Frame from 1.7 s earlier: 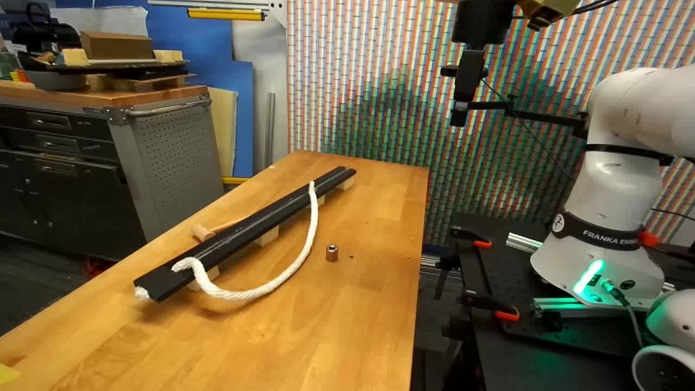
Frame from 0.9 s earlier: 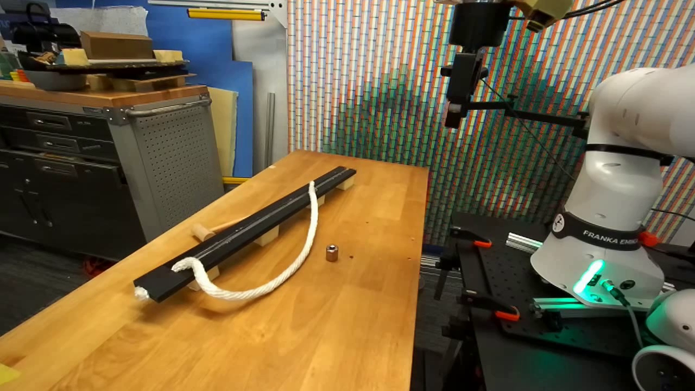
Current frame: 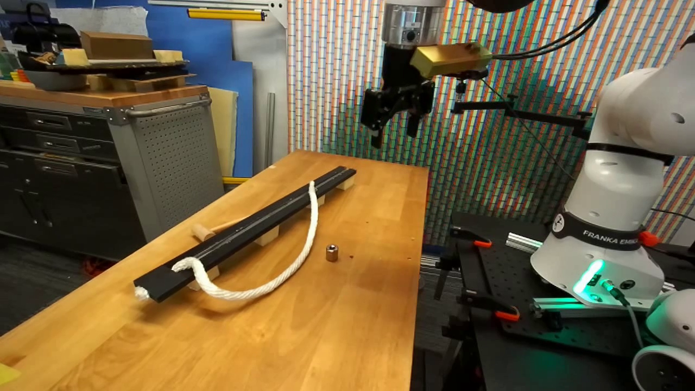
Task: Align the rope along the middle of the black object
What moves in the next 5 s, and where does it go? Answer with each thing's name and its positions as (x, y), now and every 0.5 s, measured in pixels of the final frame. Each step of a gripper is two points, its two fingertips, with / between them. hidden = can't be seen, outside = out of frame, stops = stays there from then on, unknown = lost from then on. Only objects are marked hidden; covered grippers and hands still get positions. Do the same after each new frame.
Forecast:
white rope: (278, 280) (278, 280) (278, 280) (278, 280) (278, 280) (278, 280) (278, 277) (279, 272) (277, 259) (273, 242) (270, 232)
gripper: (409, 135)/(376, 146) (370, 138)/(336, 146) (338, 151)/(303, 155) (326, 167)/(293, 172) (326, 171)/(295, 176) (321, 179)/(294, 183) (314, 188)/(305, 189) (315, 185)/(312, 186) (334, 177)/(331, 177) (349, 173)/(346, 173) (354, 164)/(351, 164)

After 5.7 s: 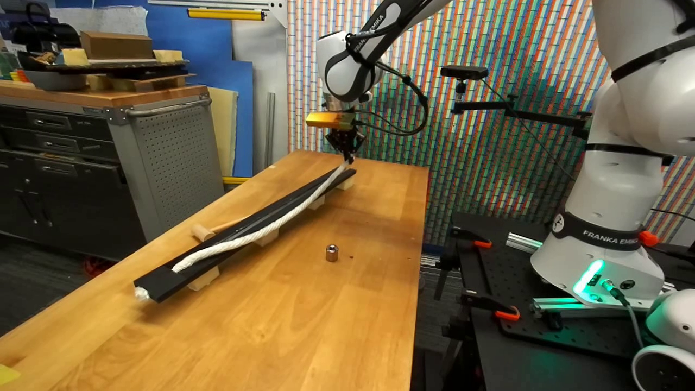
white rope: (268, 229) (266, 218) stops

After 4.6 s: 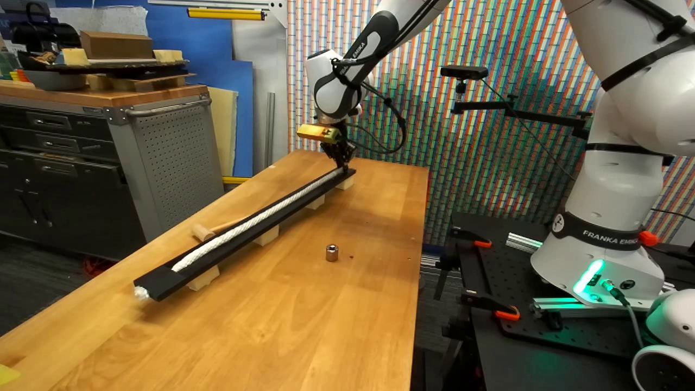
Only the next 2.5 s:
gripper: (346, 170)/(341, 169) (352, 166)/(335, 163) (349, 151)/(326, 147) (353, 140)/(323, 139) (352, 125)/(320, 128) (354, 115)/(321, 119)

